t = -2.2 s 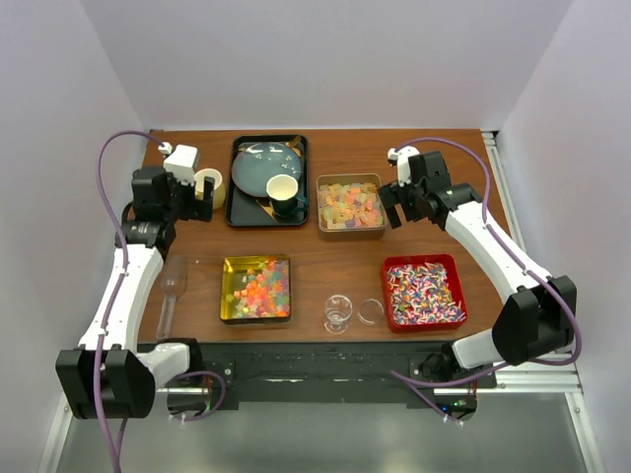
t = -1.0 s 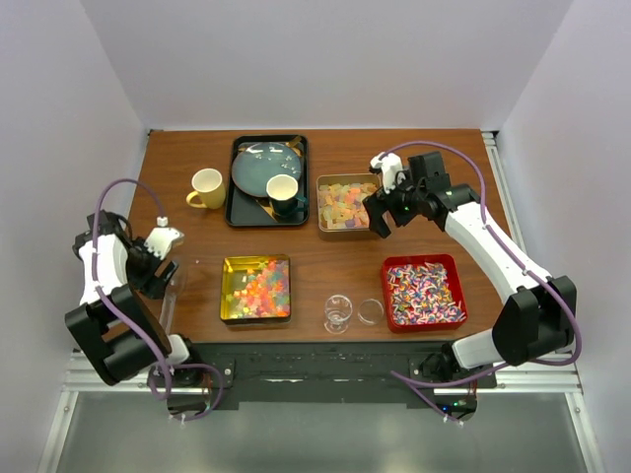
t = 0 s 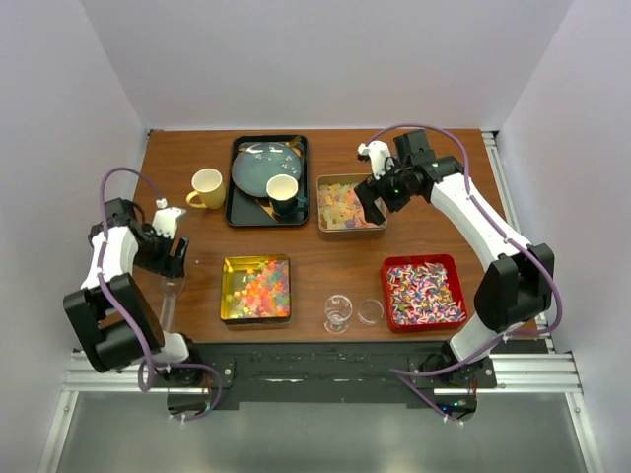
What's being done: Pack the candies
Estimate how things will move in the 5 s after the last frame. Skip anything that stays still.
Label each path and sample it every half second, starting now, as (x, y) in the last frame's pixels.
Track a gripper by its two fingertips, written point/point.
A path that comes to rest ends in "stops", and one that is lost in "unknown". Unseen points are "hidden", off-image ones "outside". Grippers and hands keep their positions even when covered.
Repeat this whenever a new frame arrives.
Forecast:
clear plastic scoop: (172, 292) (172, 292) (172, 292) (171, 290) (168, 268) (198, 219) (232, 172) (237, 165) (240, 161) (276, 149) (311, 157)
robot's left gripper: (160, 267)/(183, 275) (161, 279)/(182, 282) (161, 280)/(182, 282) (160, 281)/(184, 283) (166, 259)/(184, 262) (206, 175)/(214, 184) (236, 151)/(238, 160) (240, 141)/(242, 149) (241, 139)/(243, 147) (242, 133)/(246, 145) (257, 136)/(261, 139)
robot's right gripper: (366, 219)/(389, 198) (367, 216)/(390, 195) (367, 215)/(390, 193) (367, 219)/(390, 198) (365, 215)/(388, 194) (321, 182)/(334, 162) (263, 202)/(271, 179) (237, 205)/(244, 188) (233, 194)/(238, 183) (261, 187)/(263, 182) (334, 183)/(337, 174)

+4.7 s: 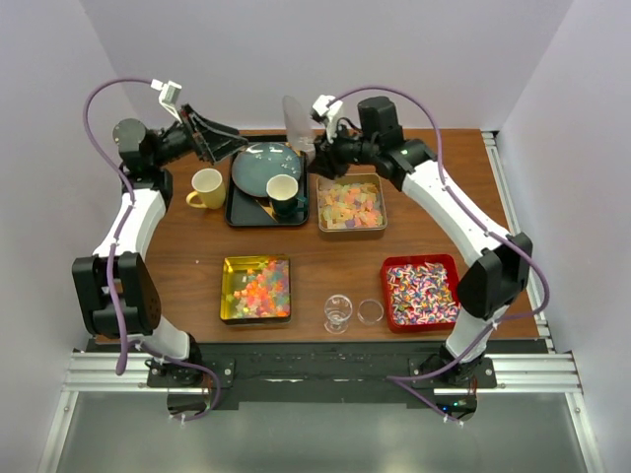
clear plastic scoop: (306, 140) (315, 172) (315, 181) (333, 178) (410, 211) (437, 229) (445, 241) (439, 254) (427, 254) (416, 243) (426, 250)
red tin of swirl lollipops: (424, 293) (424, 293) (424, 293) (424, 293) (424, 293) (424, 293) (424, 293) (424, 293) (421, 286) (414, 271) (414, 271)
robot's left gripper: (239, 132)/(248, 140) (287, 146)/(287, 146) (291, 154)/(291, 154) (291, 161)/(294, 163) (278, 194)/(287, 212) (260, 232)/(265, 254) (283, 225)/(285, 248) (293, 226)/(298, 248) (304, 230)/(309, 252) (308, 229)/(312, 250) (334, 233)/(336, 253)
robot's right gripper: (307, 169)/(311, 162) (339, 188)/(342, 179) (339, 196)/(341, 187) (347, 190)/(350, 181) (439, 211)/(442, 201) (451, 226)/(452, 216) (488, 237)/(484, 228) (491, 250)/(485, 241) (465, 245)/(461, 237) (449, 230)/(447, 221) (472, 238)/(469, 229)

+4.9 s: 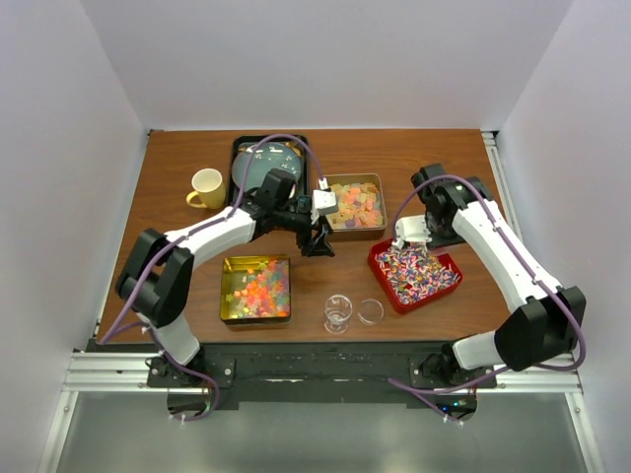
clear plastic scoop: (426, 249) (424, 254) (422, 259) (402, 254) (393, 248) (398, 249) (403, 253) (401, 250) (400, 250) (403, 250) (406, 253)
red tin of swirl lollipops: (414, 271) (414, 271) (415, 271) (402, 273) (394, 274) (395, 274) (396, 276) (396, 278) (396, 278) (399, 275) (403, 272)
robot's left gripper: (333, 233)/(335, 253) (348, 239)/(348, 255) (351, 242)/(349, 260) (349, 249)/(347, 267) (346, 256)/(344, 273) (347, 261)/(345, 276) (352, 263)/(350, 278) stops
robot's right gripper: (470, 237)/(468, 227) (478, 243)/(475, 234) (473, 246)/(470, 238) (441, 241)/(438, 233) (435, 240)/(433, 231) (439, 243)/(436, 234) (443, 248)/(442, 239) (441, 245)/(439, 236) (443, 242)/(440, 233) (447, 237)/(444, 228) (454, 239)/(450, 231)

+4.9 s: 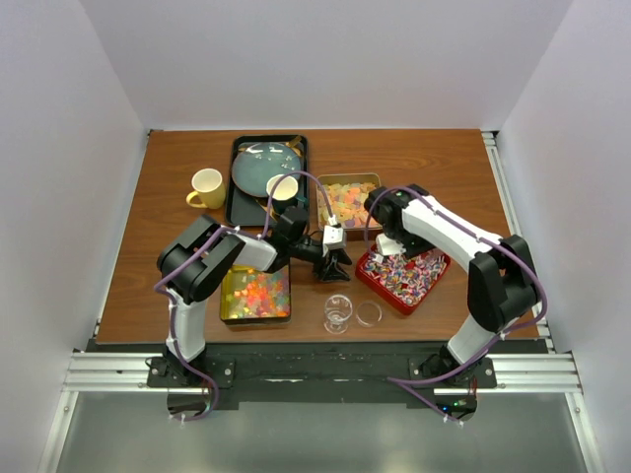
clear plastic scoop: (407, 253) (397, 250) (400, 249) (404, 255) (402, 259) (401, 258) (404, 255) (397, 254) (390, 253) stops
red tin of swirl lollipops: (402, 272) (404, 271) (400, 272) (403, 270) (406, 269) (408, 269) (404, 267) (395, 264) (386, 260) stops
robot's left gripper: (352, 264)/(351, 278) (352, 267)/(352, 280) (355, 264)/(355, 277) (357, 266)/(357, 279) (368, 269)/(369, 281) (370, 268)/(370, 278) (363, 262)/(364, 272) (348, 254)/(351, 266) (343, 253)/(346, 266) (338, 257)/(340, 272) (335, 256)/(337, 270)
robot's right gripper: (452, 239)/(449, 231) (439, 237)/(436, 229) (441, 239)/(439, 231) (444, 243)/(442, 235) (441, 252)/(438, 244) (429, 262)/(427, 254) (421, 271)/(422, 262) (406, 270)/(407, 262) (401, 270)/(403, 263) stops

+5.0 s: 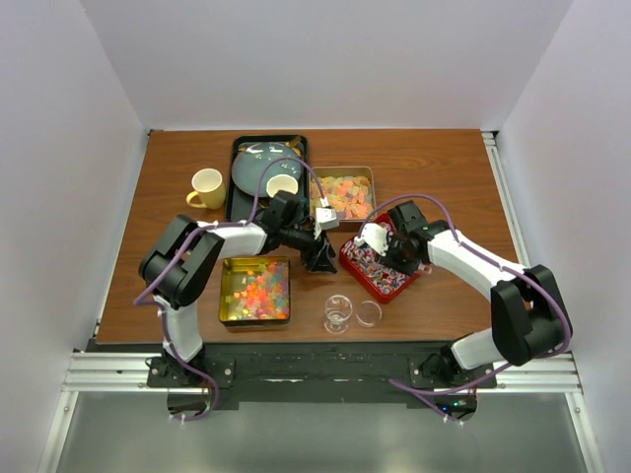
clear plastic scoop: (388, 255) (393, 258) (397, 260) (393, 255) (387, 230) (385, 236) (379, 263) (377, 268) (373, 271) (369, 275) (365, 279)
robot's left gripper: (335, 256)/(337, 270) (334, 249)/(337, 264) (330, 251)/(332, 265) (327, 237)/(330, 252) (324, 216)/(327, 234) (294, 200)/(303, 219) (273, 203)/(288, 227) (258, 208)/(278, 229) (239, 201)/(264, 219) (231, 198)/(257, 215) (230, 196)/(256, 214)
robot's right gripper: (400, 270)/(402, 262) (404, 271)/(407, 263) (404, 275)/(408, 267) (405, 277)/(410, 270) (396, 249)/(402, 243) (399, 245)/(401, 236) (405, 269)/(401, 260) (403, 254)/(398, 245) (397, 255)/(391, 246) stops

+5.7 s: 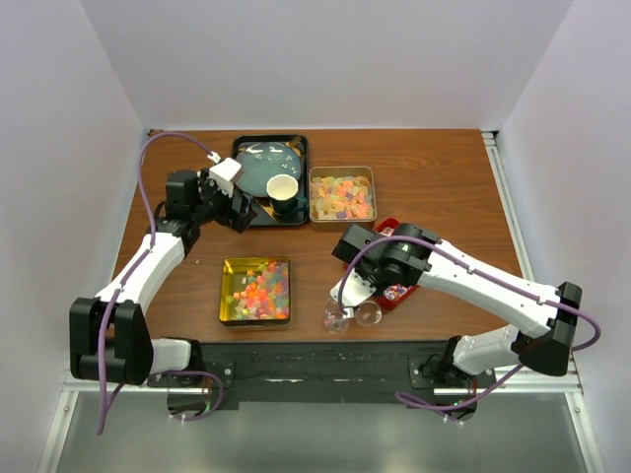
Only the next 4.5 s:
clear plastic scoop: (360, 286) (361, 283) (365, 281) (367, 265) (365, 240) (356, 230) (349, 217) (358, 227) (367, 236) (369, 235)
robot's left gripper: (230, 196)/(256, 213) (230, 196)/(256, 213) (232, 195)/(258, 212) (240, 212)/(262, 231) (273, 241)/(284, 263) (312, 212)/(316, 227) (317, 208)/(322, 228) (223, 236)/(241, 252) (213, 265)/(227, 274) (250, 259)/(254, 263)
robot's right gripper: (392, 255)/(384, 248) (394, 257)/(386, 250) (393, 254)/(384, 248) (381, 239)/(373, 231) (403, 232)/(401, 221) (368, 230)/(368, 220) (368, 222)/(368, 212) (383, 242)/(384, 232) (382, 238)/(383, 229) (385, 235)/(386, 226)

